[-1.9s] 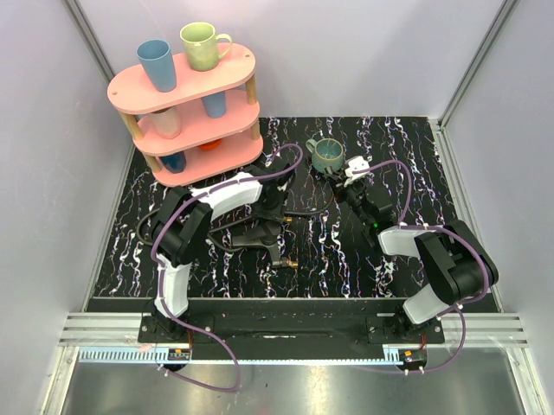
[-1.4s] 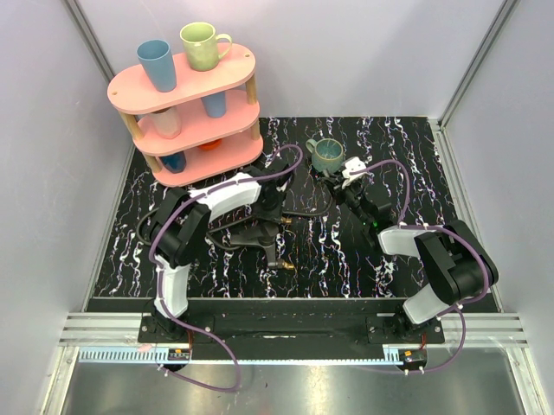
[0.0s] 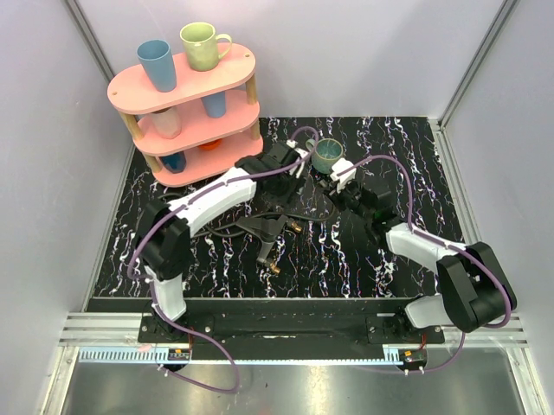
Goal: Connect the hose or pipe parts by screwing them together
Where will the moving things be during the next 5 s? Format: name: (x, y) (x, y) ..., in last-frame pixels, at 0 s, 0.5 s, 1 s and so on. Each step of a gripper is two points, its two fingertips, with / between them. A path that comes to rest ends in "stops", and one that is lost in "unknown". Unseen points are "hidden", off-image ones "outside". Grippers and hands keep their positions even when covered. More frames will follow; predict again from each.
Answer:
grey faucet with brass fittings: (270, 235) (270, 235) (270, 235) (270, 235) (269, 236) (268, 237) (261, 242) (244, 244) (241, 239) stops
black flexible hose: (231, 216) (230, 216) (230, 217) (229, 217) (229, 217) (229, 217) (229, 219) (223, 223) stops
left gripper: (280, 202)/(293, 205) (277, 209)/(290, 213) (275, 216)/(287, 220) (273, 221)/(285, 226) (273, 222)/(285, 227) (272, 222)/(284, 228) (265, 228)/(277, 234) (248, 228)/(261, 232) (247, 221)/(260, 224) stops
right gripper: (318, 185)/(324, 181) (321, 184)/(327, 180) (323, 183)/(330, 179) (326, 182)/(332, 178) (326, 182)/(332, 178) (326, 182)/(332, 177) (323, 184)/(329, 180) (308, 198)/(312, 193) (280, 224)/(282, 217) (276, 226)/(277, 218) (273, 226)/(274, 218)

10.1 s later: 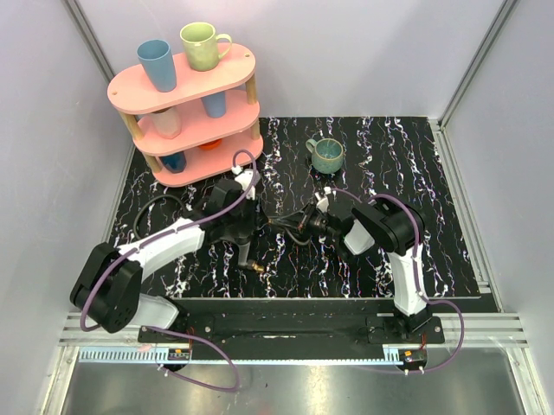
grey faucet with brass fittings: (242, 237) (246, 229) (244, 227) (243, 226) (243, 225) (238, 223) (237, 228) (236, 234) (237, 238) stops
left gripper: (244, 232)/(258, 232) (249, 227)/(263, 227) (249, 213)/(262, 215) (248, 207)/(261, 210) (246, 210)/(259, 213) (242, 211)/(255, 215) (241, 216)/(254, 220) (241, 221)/(254, 226) (243, 223)/(256, 228) stops
right gripper: (272, 225)/(273, 219) (275, 219)/(276, 213) (275, 217)/(277, 211) (275, 216)/(277, 210) (275, 215)/(276, 209) (272, 215)/(274, 209) (273, 216)/(274, 209) (283, 217)/(283, 208) (283, 236)/(286, 225) (274, 237)/(278, 229) (271, 237)/(275, 230)

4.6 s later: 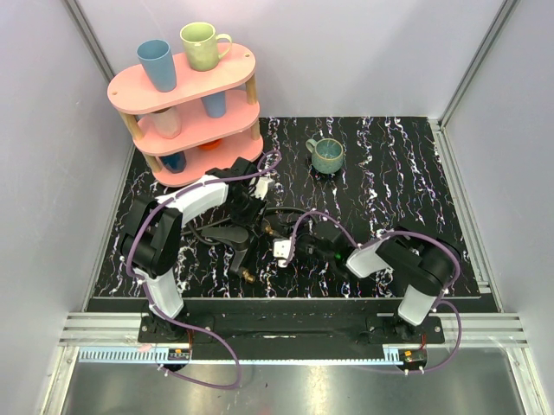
right gripper: (272, 236)/(276, 229) (270, 238)/(274, 231) (269, 240)/(273, 233) (269, 238)/(272, 231) (269, 232)/(270, 225) (276, 227)/(276, 215) (295, 225)/(295, 200) (280, 233)/(282, 225) (273, 233)/(276, 226) (274, 232)/(276, 224) (276, 230)/(278, 222)

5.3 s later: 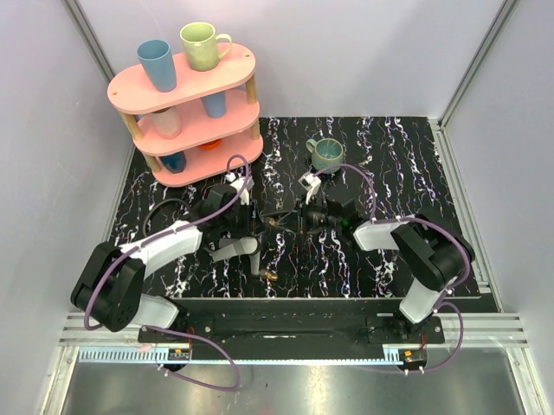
right gripper: (276, 227)/(277, 220) (274, 223)/(274, 216) (287, 213)/(280, 203) (277, 231)/(279, 223) (270, 233)/(273, 226) (261, 233)/(263, 226) (263, 230)/(265, 222) (265, 226)/(266, 219) (267, 223)/(267, 216) (272, 214)/(270, 207) (273, 214)/(271, 207)

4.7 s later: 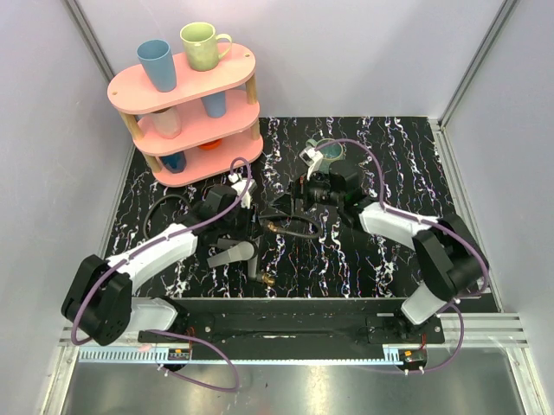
left gripper: (246, 237)/(260, 235) (246, 236)/(259, 235) (245, 234)/(259, 234) (245, 234)/(258, 233) (241, 234)/(255, 233) (239, 236)/(253, 234) (241, 239)/(254, 237) (241, 217)/(255, 217) (243, 226)/(256, 226) stops
right gripper: (274, 210)/(271, 203) (272, 218)/(271, 211) (270, 226)/(271, 218) (268, 233)/(270, 224) (263, 226)/(264, 218) (264, 225)/(264, 217) (264, 225)/(264, 217) (266, 225)/(266, 218) (267, 225)/(267, 218) (268, 224)/(268, 217) (267, 220)/(267, 213)

